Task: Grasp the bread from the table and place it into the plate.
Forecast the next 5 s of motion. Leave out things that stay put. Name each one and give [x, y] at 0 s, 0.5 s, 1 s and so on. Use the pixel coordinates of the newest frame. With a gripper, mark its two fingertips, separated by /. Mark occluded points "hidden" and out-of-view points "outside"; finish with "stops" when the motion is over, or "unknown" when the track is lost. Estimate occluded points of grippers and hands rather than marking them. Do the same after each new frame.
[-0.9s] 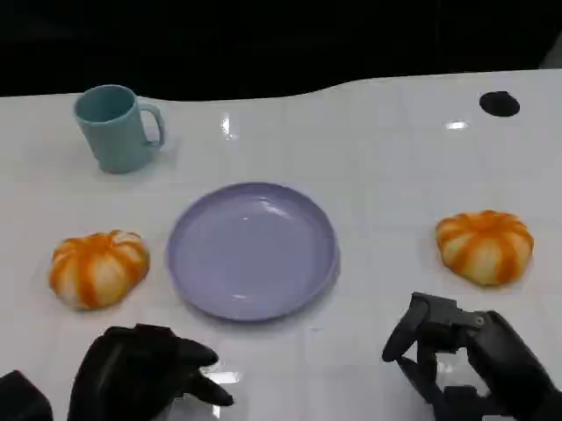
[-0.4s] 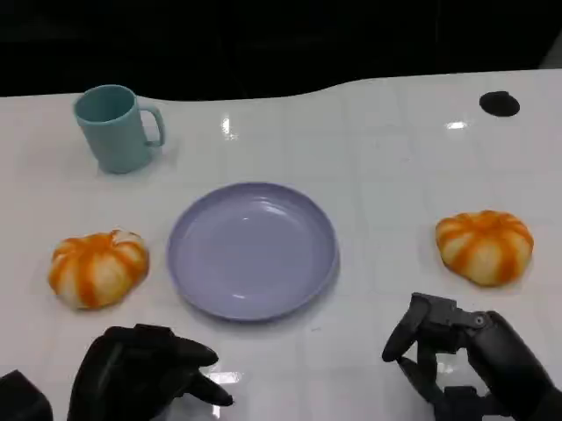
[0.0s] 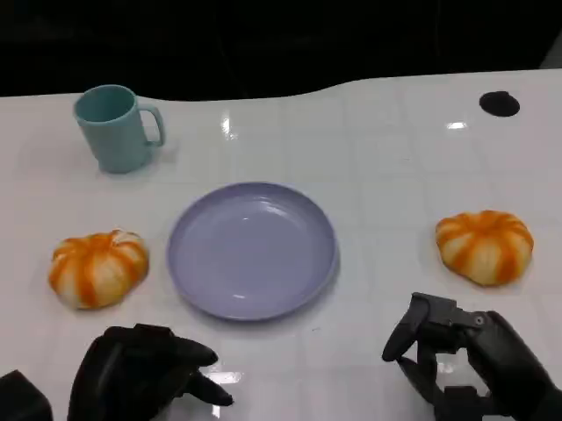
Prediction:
orange striped bread: [485, 247] [485, 247] [485, 247] [485, 247] [485, 247] [485, 247] [484, 247] [478, 254] [457, 241] [414, 237] [351, 252]
right gripper: [397, 357]/[385, 359] [394, 350]/[380, 350] [407, 332]/[379, 295] [437, 317]/[406, 256] [467, 302]/[432, 217] [479, 295]/[443, 214] [483, 297]/[454, 223] [471, 291]/[447, 242] [446, 280]/[429, 236] [407, 280]/[392, 238] [354, 292]/[335, 253]

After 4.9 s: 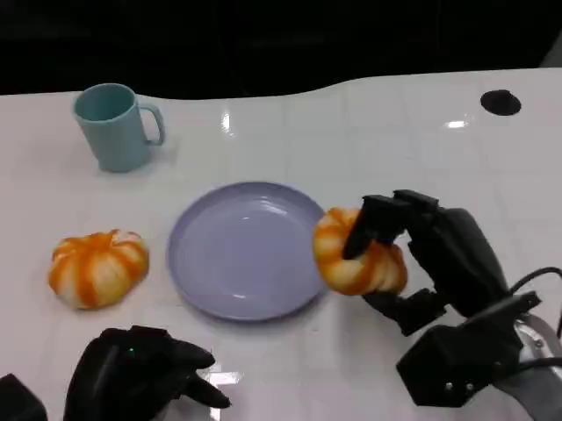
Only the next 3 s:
orange striped bread: [359, 253] [318, 250] [278, 247] [265, 267] [264, 272] stops
right gripper: [362, 294]/[344, 256] [323, 286]/[298, 241] [284, 279]/[252, 227] [270, 290]/[240, 210] [307, 302]/[281, 212] [359, 313]/[335, 260] [391, 338]/[376, 326]

